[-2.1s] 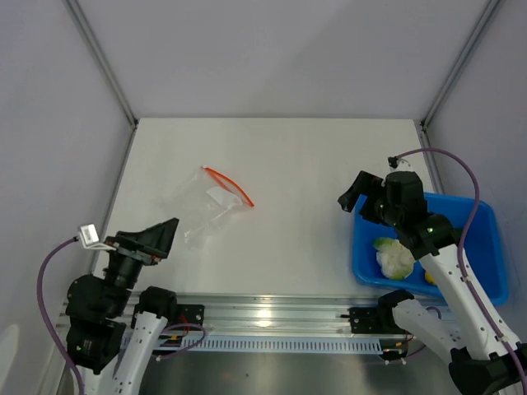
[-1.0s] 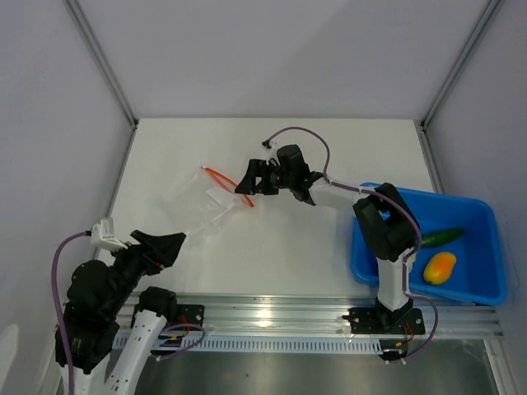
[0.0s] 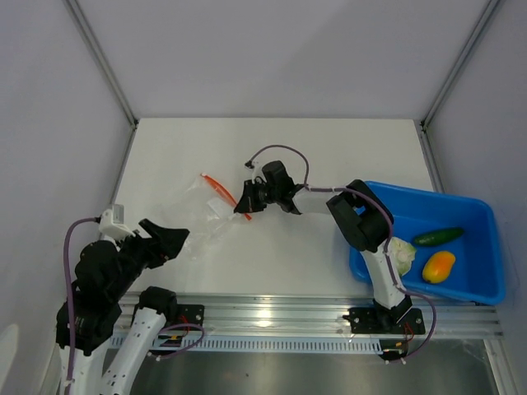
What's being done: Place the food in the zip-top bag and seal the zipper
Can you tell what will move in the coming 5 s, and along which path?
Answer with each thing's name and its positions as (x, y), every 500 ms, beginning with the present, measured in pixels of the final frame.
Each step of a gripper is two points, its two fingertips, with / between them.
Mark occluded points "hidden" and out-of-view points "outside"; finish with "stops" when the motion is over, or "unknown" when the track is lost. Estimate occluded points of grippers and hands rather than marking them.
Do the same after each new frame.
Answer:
clear zip-top bag with orange zipper: (203, 214) (217, 211) (208, 244) (208, 248) (208, 252) (209, 253) (212, 253) stops
robot's left gripper: (169, 237)/(186, 229) (184, 226)/(200, 218) (197, 227)/(212, 218) (203, 229)/(218, 219) (213, 228)/(224, 222) (220, 227)/(220, 227) (218, 228)/(218, 228) (221, 229)/(221, 229) stops
robot's right gripper: (235, 211)/(235, 211) (228, 213)/(228, 213) (229, 237)/(229, 237) (229, 245)/(229, 245) (231, 247)/(231, 247) (235, 248)/(241, 240) (259, 223)/(289, 209) (372, 185)/(402, 201) (376, 223)/(403, 239) (377, 239)/(402, 256) (390, 240)/(398, 247)

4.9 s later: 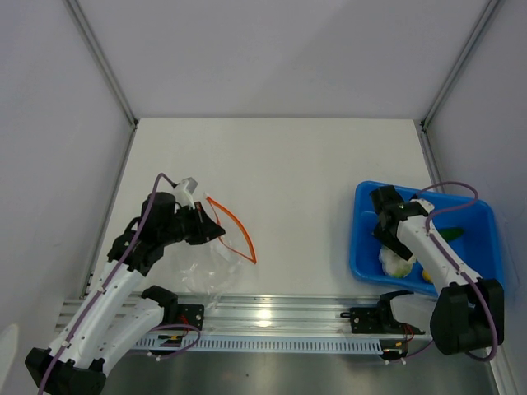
clear zip-top bag with orange zipper: (215, 254) (215, 255) (217, 256) (222, 259) (228, 262) (231, 259) (232, 260) (232, 261) (229, 265) (222, 269) (224, 269)
white cauliflower with green leaves: (396, 258) (386, 250) (378, 233) (333, 211) (262, 234) (245, 230) (242, 237) (244, 244) (252, 257) (245, 267) (233, 269)
robot's left gripper: (224, 231)/(224, 231) (225, 232)/(225, 232) (227, 233)/(227, 233) (236, 237)/(236, 237) (241, 241)/(241, 241) (236, 241)/(236, 241) (233, 246)/(233, 246) (229, 249)/(229, 249) (232, 243)/(232, 243) stops
robot's right gripper: (386, 241)/(405, 255) (392, 235)/(392, 235) (388, 220)/(388, 220) (337, 200)/(337, 200) (268, 221)/(268, 221) (252, 219)/(252, 219) (243, 228)/(243, 228) (256, 236)/(256, 236) (264, 249)/(264, 249) (252, 258)/(252, 258) (237, 255)/(242, 253)

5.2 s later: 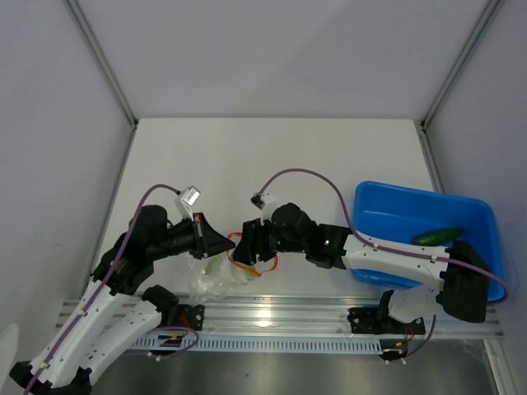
clear zip-top bag with orange zipper: (226, 269) (236, 265) (236, 265) (236, 264) (236, 264) (243, 258) (254, 242) (256, 246) stops
white cauliflower with green leaves: (228, 269) (225, 272) (225, 272) (225, 272) (226, 273) (235, 269) (261, 250) (262, 254) stops
robot's right gripper: (231, 257)/(245, 250) (261, 244)/(285, 237) (279, 266)/(303, 264) (272, 257)/(293, 258) (266, 261)/(282, 262) (270, 248)/(270, 248) (269, 228)/(269, 228) (264, 241)/(277, 236) (321, 175)/(348, 181) (407, 181)/(425, 204) (414, 215)/(426, 236)

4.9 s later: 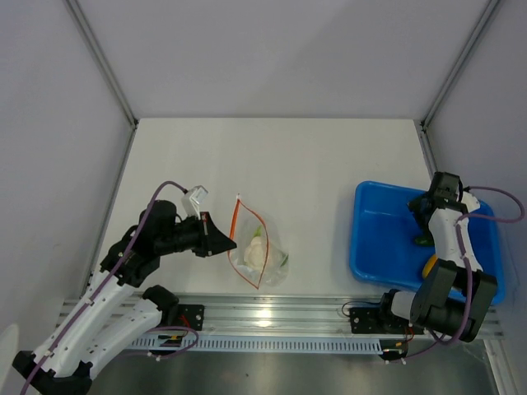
green cucumber: (438, 237) (438, 237) hidden hidden (407, 173) (328, 181) (282, 231) (268, 244) (267, 245) (261, 242) (260, 231)
robot's right gripper: (415, 212)/(427, 233) (416, 220)/(428, 240) (418, 238)/(425, 249) (417, 236)/(422, 244) (391, 188)/(398, 194) (325, 200)/(330, 202) (292, 260)/(294, 261) (276, 265)/(278, 272) (267, 261)/(272, 269) (256, 258)/(262, 266) (251, 241)/(259, 251)

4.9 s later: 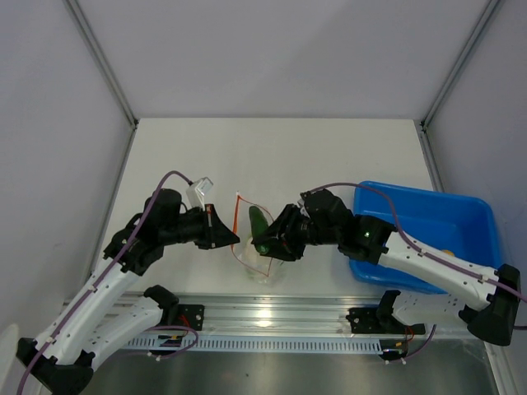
robot's left gripper: (239, 239)/(239, 239) (241, 237)/(241, 237) (240, 237)/(240, 237) (242, 234)/(242, 234) (240, 233)/(240, 233) (240, 234)/(240, 234) (242, 235)/(242, 235) (243, 233)/(243, 233) (245, 232)/(245, 232) (252, 233)/(252, 233) (253, 233)/(253, 233)
robot's right gripper: (253, 243)/(260, 252) (250, 236)/(263, 249) (238, 244)/(261, 254) (283, 243)/(310, 246) (365, 196)/(397, 209) (393, 198)/(418, 221) (393, 230)/(413, 257) (387, 246)/(406, 273) (374, 248)/(393, 272) (367, 259)/(381, 274) (381, 228)/(381, 228)

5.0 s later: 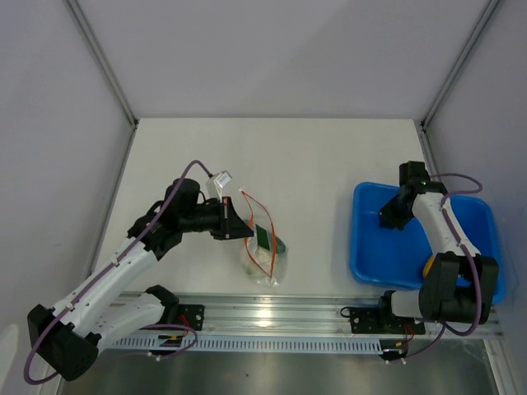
yellow-orange mango: (439, 267) (439, 267) hidden hidden (422, 258) (413, 245) (385, 222) (334, 190) (293, 184) (268, 196) (261, 205)
robot's right gripper: (382, 226)/(382, 226) (396, 227)/(406, 239) (420, 233)/(444, 252) (432, 248)/(454, 266) (423, 254)/(436, 265) (411, 237)/(423, 251) (380, 213)/(392, 226) (326, 180)/(340, 186) (276, 182)/(290, 179) (258, 193)/(271, 186) (248, 210)/(259, 202)

